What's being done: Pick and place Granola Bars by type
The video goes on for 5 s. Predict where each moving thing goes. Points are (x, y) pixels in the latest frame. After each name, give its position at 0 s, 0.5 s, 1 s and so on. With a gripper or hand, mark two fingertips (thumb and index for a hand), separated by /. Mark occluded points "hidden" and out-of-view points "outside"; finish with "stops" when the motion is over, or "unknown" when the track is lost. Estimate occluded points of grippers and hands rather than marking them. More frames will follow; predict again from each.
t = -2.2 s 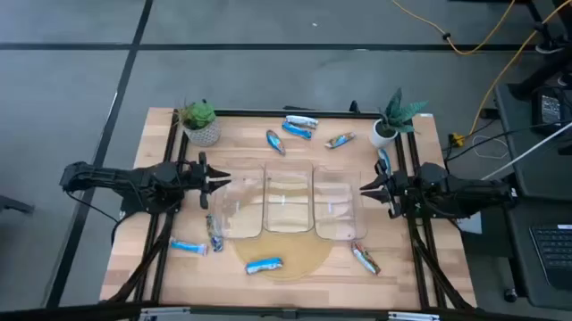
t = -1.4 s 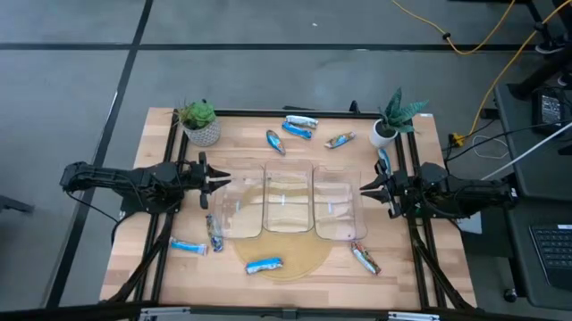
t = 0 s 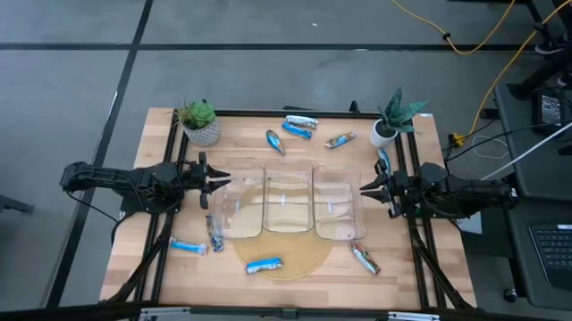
robot's left gripper: (231, 176)/(231, 181) (231, 176)/(231, 181) (231, 176)/(231, 181) (231, 176)/(231, 181) (231, 176)/(231, 181) (231, 176)/(231, 181) (231, 176)/(231, 181) (231, 173)/(231, 178) (229, 167)/(230, 172) (219, 146)/(221, 150) (221, 140)/(224, 144)
robot's right gripper: (361, 193)/(360, 190) (361, 193)/(360, 190) (361, 193)/(360, 190) (361, 193)/(360, 190) (361, 193)/(360, 190) (361, 193)/(360, 190) (361, 193)/(360, 190) (361, 192)/(360, 189) (360, 187)/(360, 183) (390, 136)/(390, 135) (395, 125)/(397, 122)

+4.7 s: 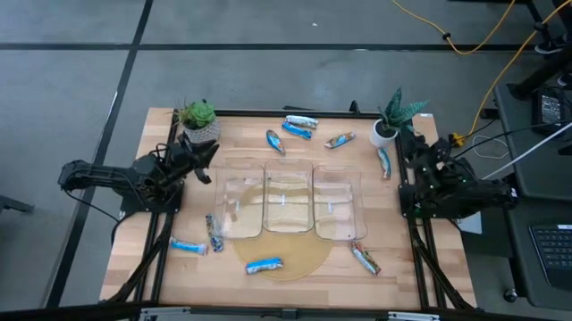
robot's left gripper: (217, 140)/(219, 144) (225, 141)/(228, 145) (230, 143)/(233, 147) (233, 147)/(235, 151) stops
robot's right gripper: (401, 126)/(402, 125) (390, 124)/(397, 116) (364, 133)/(372, 113) (354, 133)/(357, 117) (345, 141)/(345, 127) (339, 145)/(339, 131) (338, 148)/(339, 135) (338, 147)/(339, 136) (339, 143)/(339, 141) (339, 140)/(340, 138) (335, 133)/(335, 132)

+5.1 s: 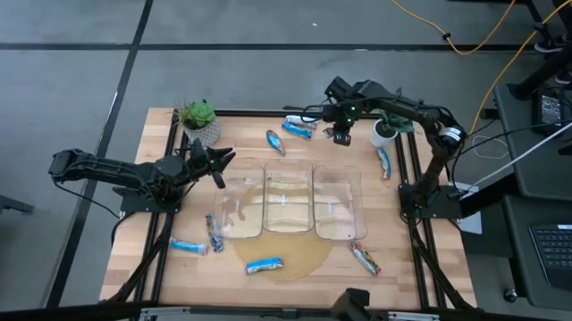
blue and silver granola bar: (338, 131) (338, 131) (353, 136) (355, 146) (353, 159) (345, 171) (343, 181) hidden hidden hidden (329, 199)
robot's right gripper: (334, 133)/(334, 132) (335, 133)/(335, 131) (349, 139)/(350, 136) (352, 151)/(352, 149) (350, 163)/(349, 160) (344, 173)/(343, 170) (341, 192)/(341, 189) (338, 198)/(337, 196) (339, 202)/(339, 200) (334, 201)/(334, 199) (330, 200)/(329, 194)

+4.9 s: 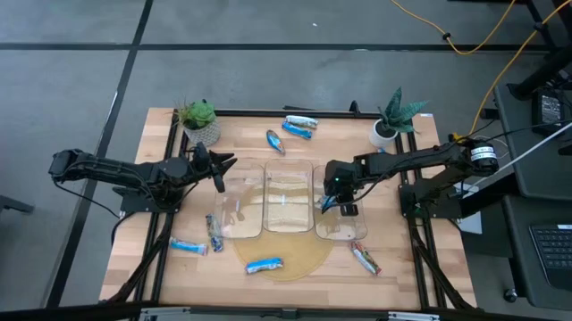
robot's right gripper: (333, 202)/(332, 196) (323, 187)/(323, 180) (325, 175)/(325, 167) (350, 157)/(352, 149) (380, 133)/(386, 128) (389, 140)/(396, 136) (391, 167)/(398, 164) (383, 167)/(391, 164) (375, 169)/(392, 166) (377, 174)/(392, 172) (377, 174)/(387, 172)

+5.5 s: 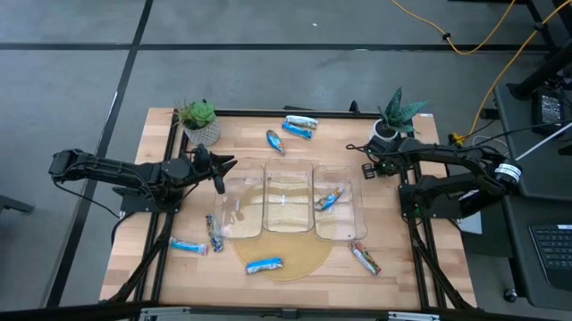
blue granola bar: (382, 161) (376, 154) (370, 147) (359, 140) (343, 134) (326, 127) (311, 134) (296, 149) (282, 164) (282, 173) (283, 178)
robot's right gripper: (381, 173)/(384, 172) (377, 171)/(379, 171) (370, 160)/(373, 159) (363, 154)/(365, 153) (351, 149)/(352, 148) (333, 141)/(334, 139) (317, 137)/(318, 135) (302, 156)/(303, 153) (292, 174)/(293, 171) (294, 180)/(295, 178) (296, 191)/(297, 189)

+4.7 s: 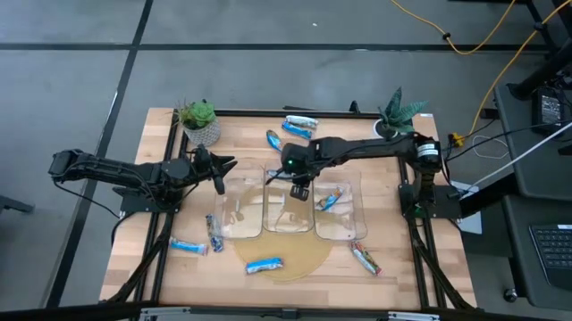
blue granola bar: (283, 176) (283, 179) (282, 183) stops
human hand: outside outside outside outside outside outside outside outside (359, 303)/(356, 284) (351, 300)/(347, 280) (343, 297)/(339, 277)
robot's right gripper: (295, 184)/(295, 182) (297, 192)/(297, 191) (291, 193)/(292, 190) (286, 192)/(289, 184) (283, 185)/(286, 176) (298, 174)/(298, 164) (309, 142)/(309, 133) (320, 123)/(320, 114) (311, 109)/(312, 100) (307, 123)/(309, 112) (306, 125)/(309, 112)

